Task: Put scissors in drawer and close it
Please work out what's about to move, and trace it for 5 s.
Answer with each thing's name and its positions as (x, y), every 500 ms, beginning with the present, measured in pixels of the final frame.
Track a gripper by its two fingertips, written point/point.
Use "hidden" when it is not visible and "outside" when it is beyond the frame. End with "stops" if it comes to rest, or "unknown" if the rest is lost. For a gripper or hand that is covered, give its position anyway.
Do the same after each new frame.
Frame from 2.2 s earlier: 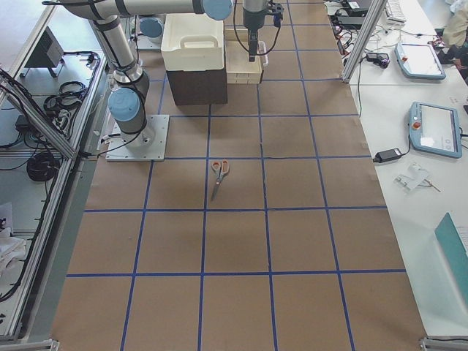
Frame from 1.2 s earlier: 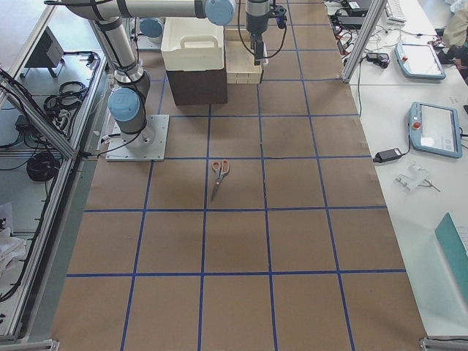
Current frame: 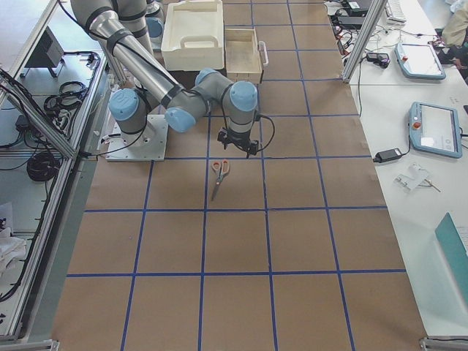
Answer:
orange-handled scissors: (219, 177) (219, 177) (219, 177) (219, 177) (219, 177) (218, 178) (218, 178) (230, 164) (246, 145) (263, 125) (257, 95)
robot's right gripper: (227, 149)/(247, 157) (214, 172)/(235, 176) (212, 177)/(233, 178) (211, 178)/(231, 178) (210, 179)/(228, 179) (213, 181)/(224, 181) (215, 182)/(222, 182) (220, 182)/(227, 182) (235, 174)/(242, 174) (259, 129)/(266, 129) (262, 79)/(269, 79)

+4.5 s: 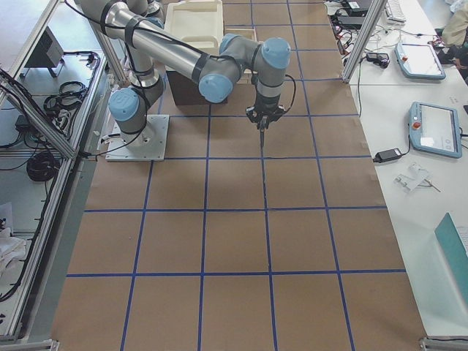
orange-handled scissors: (263, 125) (257, 94) (251, 63) (246, 42) (244, 45) (243, 49) (243, 54) stops
robot's left gripper: outside outside outside outside outside outside outside outside outside outside/(270, 2) (274, 11)/(278, 21)
robot's right gripper: (259, 128)/(266, 128) (262, 78)/(269, 78) (248, 50)/(255, 50) (242, 44)/(248, 43) (241, 48)/(247, 47) (240, 50)/(246, 50) (236, 49)/(250, 48) (242, 46)/(260, 46) (252, 47)/(271, 50) (253, 42)/(266, 51) (250, 39)/(255, 52)

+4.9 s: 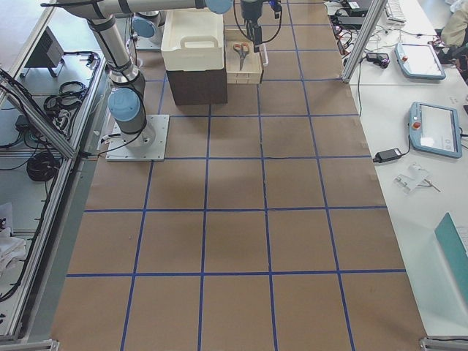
orange-handled scissors: (242, 54) (242, 54) (242, 54) (242, 54) (242, 54) (242, 54) (241, 54) (238, 54) (235, 54) (231, 53) (227, 53)
wooden drawer with white handle: (244, 56) (244, 56) (244, 56) (244, 56) (244, 56) (244, 56) (243, 56) (240, 56) (236, 56) (233, 56) (229, 56)
robot's left gripper: (273, 8)/(276, 18) (277, 28)/(282, 37) (274, 44)/(281, 54) (269, 45)/(275, 56) (266, 45)/(272, 56) (263, 44)/(269, 55) (259, 43)/(265, 55) (257, 41)/(263, 53) (254, 39)/(259, 51) (250, 37)/(256, 49) (246, 37)/(251, 50)
robot's right gripper: (251, 39)/(257, 52) (246, 40)/(248, 53) (243, 41)/(245, 55) (246, 38)/(248, 52) stops

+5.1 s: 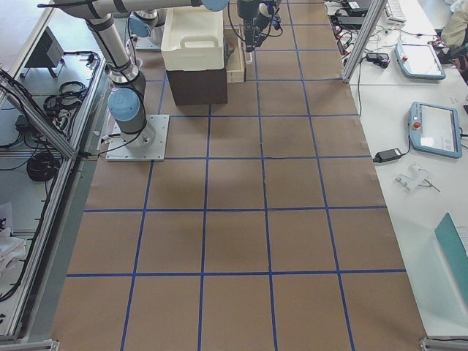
wooden drawer with white handle: (228, 56) (224, 56) (219, 56) (215, 56) (212, 56) stops
robot's left gripper: (246, 37)/(251, 50) (242, 37)/(247, 50) (238, 38)/(242, 51) (235, 38)/(239, 52) (233, 37)/(236, 51) (231, 37)/(234, 51) (230, 36)/(233, 50) (232, 35)/(234, 49) (243, 31)/(247, 43) (267, 12)/(269, 22) outside

